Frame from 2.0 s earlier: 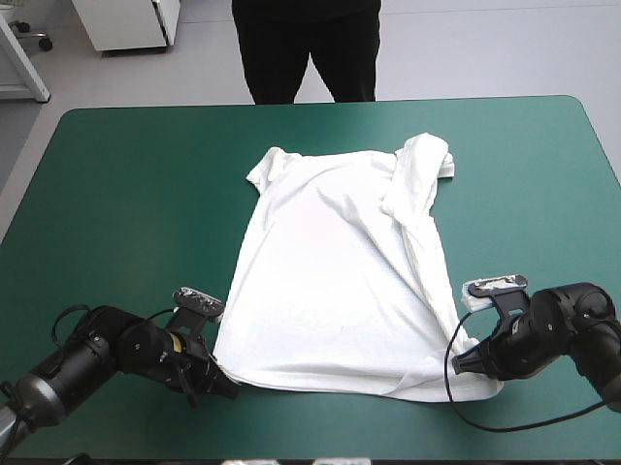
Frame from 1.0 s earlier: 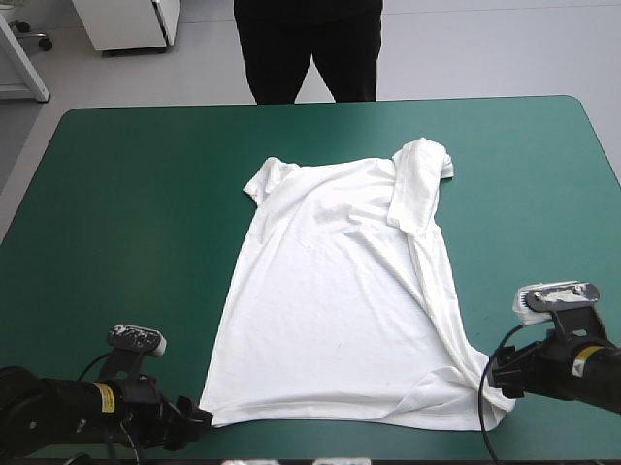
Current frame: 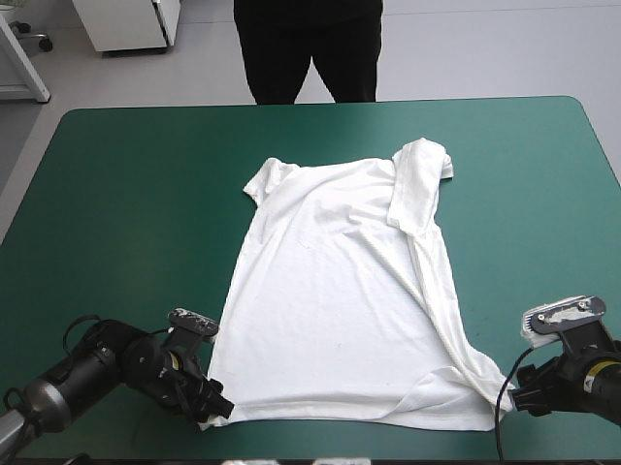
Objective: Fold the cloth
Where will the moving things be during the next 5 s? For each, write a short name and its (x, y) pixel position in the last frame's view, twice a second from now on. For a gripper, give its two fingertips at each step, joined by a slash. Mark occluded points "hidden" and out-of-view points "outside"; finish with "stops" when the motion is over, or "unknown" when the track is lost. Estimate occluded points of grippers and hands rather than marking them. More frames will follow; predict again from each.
white T-shirt: (344, 299) (344, 299) (344, 299) (344, 299) (345, 279) (345, 258) (340, 180) (326, 140) (324, 135) (346, 107) (333, 25)
left gripper: (213, 395)/(205, 420) (211, 395)/(206, 410) (210, 394)/(207, 399) (210, 394)/(207, 399) (216, 349)/(215, 354) (222, 301)/(223, 306) (164, 116)/(163, 122) (122, 10)/(122, 16) outside outside outside
right gripper: (519, 374)/(524, 408) (504, 395)/(513, 428) (490, 416)/(501, 447) (483, 399)/(493, 423) (477, 350)/(483, 365) (472, 299)/(473, 305) (503, 135)/(505, 142) (545, 21)/(547, 28) outside outside outside

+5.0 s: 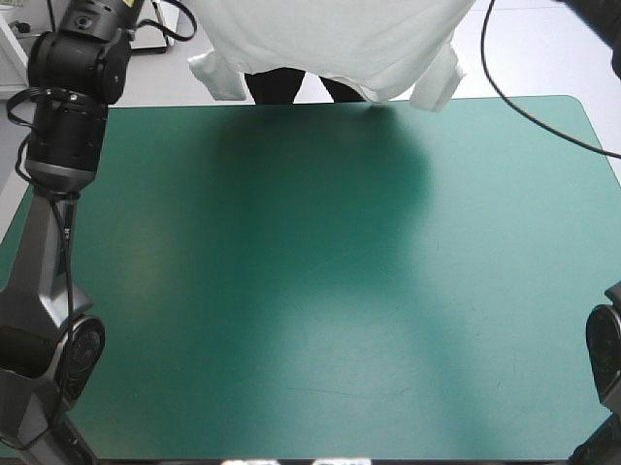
white T-shirt: (332, 24) (339, 130) (334, 175) (328, 217) (324, 247) (321, 267) (321, 282) stops
left gripper: outside (209, 116)/(211, 119) (208, 209)/(210, 213) (203, 302)/(205, 306) (182, 369)/(183, 372) (174, 394)/(175, 398) (184, 400)/(172, 430) (162, 297)/(151, 330) (199, 250)/(182, 271) (220, 233)/(202, 246) (218, 237)/(210, 244)
right gripper: outside (465, 124)/(466, 128) (460, 210)/(462, 214) (459, 293)/(461, 297) (475, 340)/(477, 344) (479, 374)/(481, 378) (465, 379)/(488, 386) (469, 266)/(482, 298) (473, 232)/(486, 265) (475, 219)/(486, 252) (451, 223)/(462, 251)

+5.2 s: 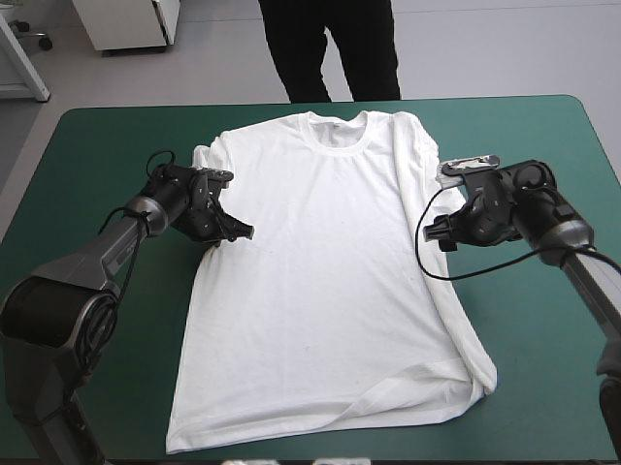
white T-shirt: (321, 282) (321, 282) (321, 282) (325, 270) (326, 245) (323, 208) (323, 190) (322, 183) (330, 143) (335, 166) (335, 202)
left gripper: (216, 239)/(213, 242) (216, 239)/(213, 242) (216, 239)/(213, 242) (211, 222)/(208, 225) (194, 182)/(192, 185) (160, 134)/(159, 138) (137, 107)/(136, 112) (140, 84)/(139, 89) (180, 51)/(179, 57) (206, 120)/(205, 125) (205, 196)/(204, 200)
right gripper: (437, 225)/(447, 250) (416, 222)/(427, 242) (426, 235)/(429, 239) (436, 215)/(439, 219) (455, 179)/(457, 183) (482, 140)/(484, 145) (498, 111)/(500, 116) (495, 82)/(497, 88) (467, 50)/(468, 56) (454, 123)/(456, 128) (460, 201)/(463, 205)

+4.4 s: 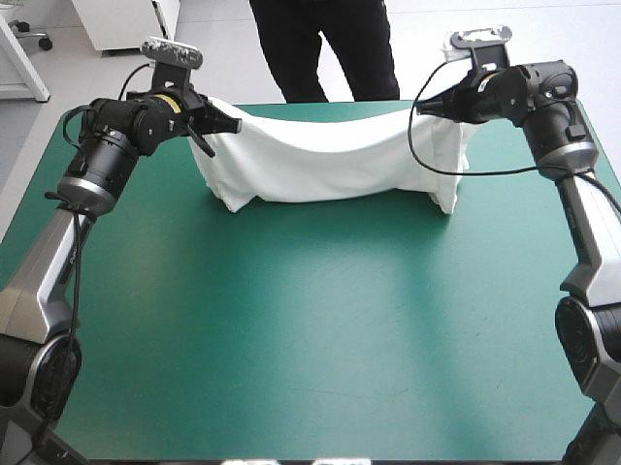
white T-shirt: (335, 158) (335, 194) (335, 230) (335, 251) (337, 259) stops
left gripper: (207, 104)/(206, 108) (205, 179)/(204, 184) (203, 255)/(202, 259) (204, 297)/(203, 301) (205, 305)/(196, 327) (204, 271)/(196, 299) (201, 249)/(195, 282) (196, 246)/(190, 281) (191, 247)/(185, 282) (184, 248)/(178, 281) (177, 249)/(172, 280)
right gripper: (453, 107)/(455, 111) (459, 184)/(461, 189) (465, 262)/(468, 266) (467, 300)/(470, 304) (461, 302)/(473, 309) (493, 250)/(506, 276) (490, 235)/(501, 261) (486, 251)/(495, 268) (486, 272)/(494, 278) (477, 276)/(484, 277) (461, 267)/(469, 268)

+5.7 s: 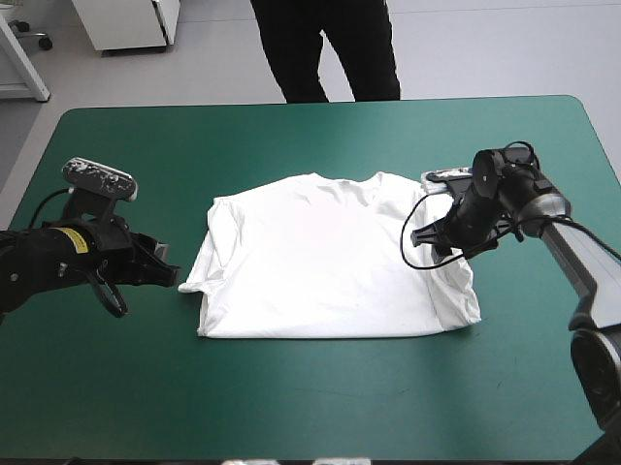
left gripper: (167, 249)/(162, 279) (180, 242)/(162, 268) (205, 266)/(182, 283) (209, 276)/(195, 288) (210, 276)/(206, 279) (229, 269)/(225, 272) (233, 268)/(225, 277) (225, 245)/(207, 270) (221, 281)/(201, 307) (221, 301)/(199, 322) (226, 312)/(211, 326)
right gripper: (439, 254)/(447, 255) (483, 212)/(495, 244) (494, 209)/(507, 245) (494, 209)/(507, 245) (494, 209)/(507, 245) (494, 209)/(507, 245) (494, 209)/(507, 245) (494, 209)/(507, 245) (530, 218)/(540, 259) (532, 226)/(541, 267) (515, 249)/(525, 288)

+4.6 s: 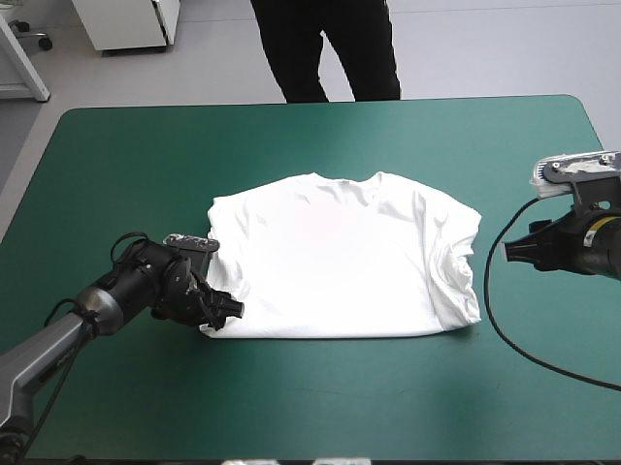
white T-shirt: (338, 259) (338, 259) (338, 259) (338, 259) (338, 259) (338, 251) (340, 230) (342, 209) stops
left gripper: (221, 305)/(199, 325) (225, 314)/(215, 325) (224, 320)/(220, 324) (224, 320)/(220, 324) (224, 320)/(220, 324) (214, 310)/(211, 313) (216, 257)/(213, 261) (218, 202)/(216, 206) (230, 181)/(228, 185) (233, 181)/(229, 189) (236, 175)/(220, 197)
right gripper: (532, 228)/(541, 268) (504, 264)/(515, 301) (468, 292)/(478, 323) (451, 300)/(460, 324) (454, 316)/(457, 322) (462, 293)/(465, 297) (457, 241)/(459, 245) (450, 187)/(452, 192) (435, 178)/(437, 183) (427, 182)/(430, 191) (423, 166)/(432, 191)

